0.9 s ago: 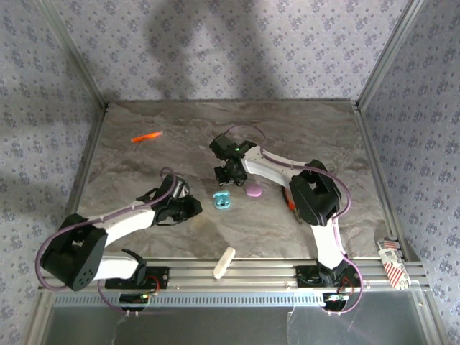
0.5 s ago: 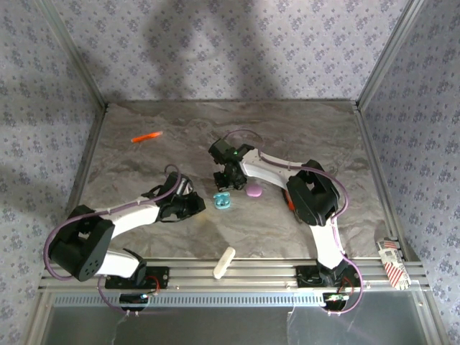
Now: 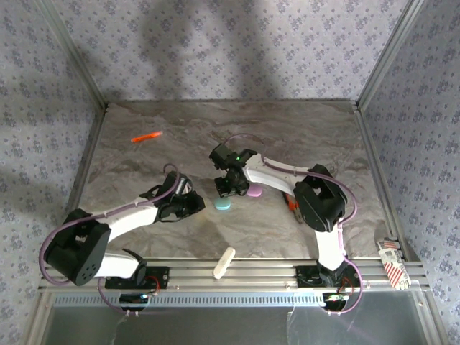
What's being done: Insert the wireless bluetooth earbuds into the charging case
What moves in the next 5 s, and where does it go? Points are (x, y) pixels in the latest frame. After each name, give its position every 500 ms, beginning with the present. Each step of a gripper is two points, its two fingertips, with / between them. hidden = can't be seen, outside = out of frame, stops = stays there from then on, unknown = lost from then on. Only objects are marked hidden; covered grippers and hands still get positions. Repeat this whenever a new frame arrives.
blue earbud charging case: (223, 203) (223, 204) (223, 204) (223, 204) (223, 204) (228, 195) (229, 191) stops
robot's left gripper: (201, 207)/(204, 206) (194, 201)/(198, 198) (181, 197)/(187, 193) (165, 204)/(179, 193) (161, 206)/(178, 192) (161, 206)/(178, 192) (162, 207)/(179, 193) (160, 188)/(178, 175) (134, 175)/(156, 165) (121, 178)/(146, 167) (124, 185)/(149, 174)
robot's right gripper: (224, 194)/(228, 193) (223, 201)/(227, 200) (218, 204)/(234, 199) (213, 204)/(234, 198) (216, 206)/(232, 202) (224, 195)/(239, 193) (222, 192)/(238, 189) (216, 182)/(238, 178) (228, 190)/(254, 181) (272, 176)/(299, 172) (323, 166)/(347, 177)

